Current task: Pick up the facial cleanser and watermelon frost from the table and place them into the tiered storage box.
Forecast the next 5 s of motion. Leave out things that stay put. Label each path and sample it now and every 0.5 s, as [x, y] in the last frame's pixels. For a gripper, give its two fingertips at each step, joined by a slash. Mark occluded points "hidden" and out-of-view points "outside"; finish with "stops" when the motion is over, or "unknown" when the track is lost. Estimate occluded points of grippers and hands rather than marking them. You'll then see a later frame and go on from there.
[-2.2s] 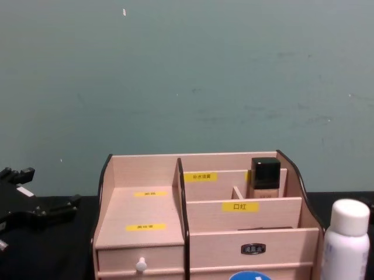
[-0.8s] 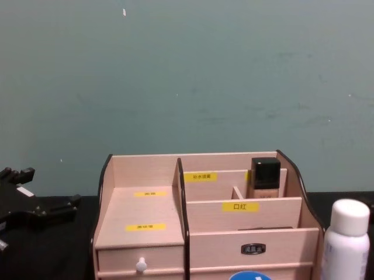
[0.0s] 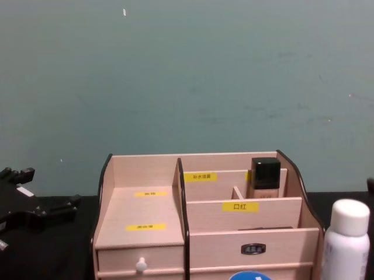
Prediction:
white spray bottle: [344, 265] [344, 265] [344, 265] [344, 265] [344, 265] [344, 265] [344, 265] [344, 265] [345, 265] [347, 264] [350, 256]
robot's right gripper: [373, 185]/outside [369, 147]/outside [355, 171]/outside [352, 223]/outside [343, 249]/outside [328, 250]/[362, 227] [315, 250]/[348, 227] [309, 248]/[342, 225] [312, 246]/[339, 227] [316, 243]/[336, 229] [319, 240]/[339, 227]

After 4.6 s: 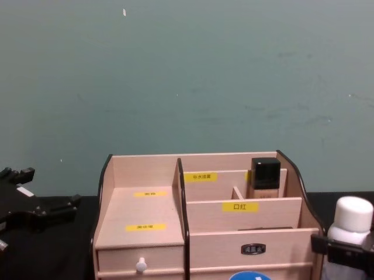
white spray bottle: [347, 264] [350, 255] [348, 228] [326, 173] [283, 146] [257, 135] [236, 134] [224, 137] [218, 141] [215, 147] [214, 157]
robot's right gripper: [316, 243]/[336, 229] [320, 238]/[339, 225] [318, 206]/[337, 192] [293, 152]/[312, 139] [254, 128]/[272, 117] [229, 115]/[247, 104] [210, 118]/[227, 108] [201, 122]/[217, 112] [193, 127]/[209, 117] [191, 133]/[207, 123] [190, 143]/[206, 133]

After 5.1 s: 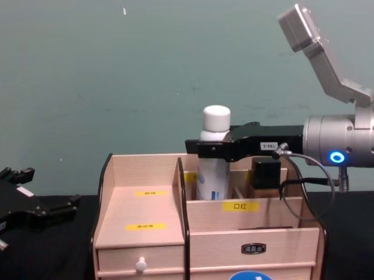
white spray bottle: [214, 159] [212, 171] [213, 178] stops
robot's right gripper: [190, 146]/[206, 135] [189, 159]/[205, 148] [191, 168]/[206, 156] [191, 168]/[207, 157] [187, 171]/[212, 153] [194, 156]/[221, 136] [212, 152]/[241, 131] [232, 209]/[262, 181] outside/[276, 247] outside/[283, 263] outside/[275, 274]

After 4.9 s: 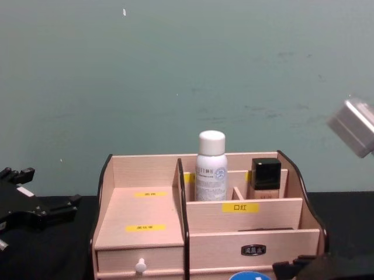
clear jar with blue lid: [248, 279] [248, 279] [248, 279] [248, 279] [247, 279] [246, 279] [239, 272] [215, 245] [182, 210] [163, 194] [155, 193]
robot's right gripper: outside/[278, 272] outside outside/[269, 274] outside/[262, 277] outside/[259, 279] outside outside/[254, 258] [201, 240]/[224, 214] [164, 197]/[188, 175] [148, 189]/[172, 168] [141, 189]/[164, 169]

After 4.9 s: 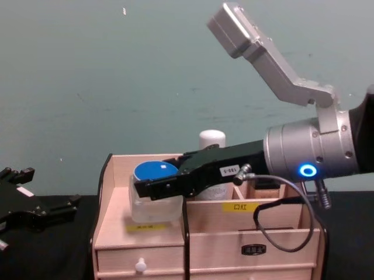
clear jar with blue lid: [155, 192] [155, 196] [154, 199] [152, 202] stops
robot's right gripper: [142, 188]/[165, 168] [140, 193]/[162, 173] [139, 196]/[161, 176] [137, 199]/[164, 175] [134, 181]/[167, 153] [160, 145]/[197, 115] [252, 122]/[294, 95] [327, 133]/[373, 110] [359, 161]/outside [360, 167]/outside [359, 166]/outside

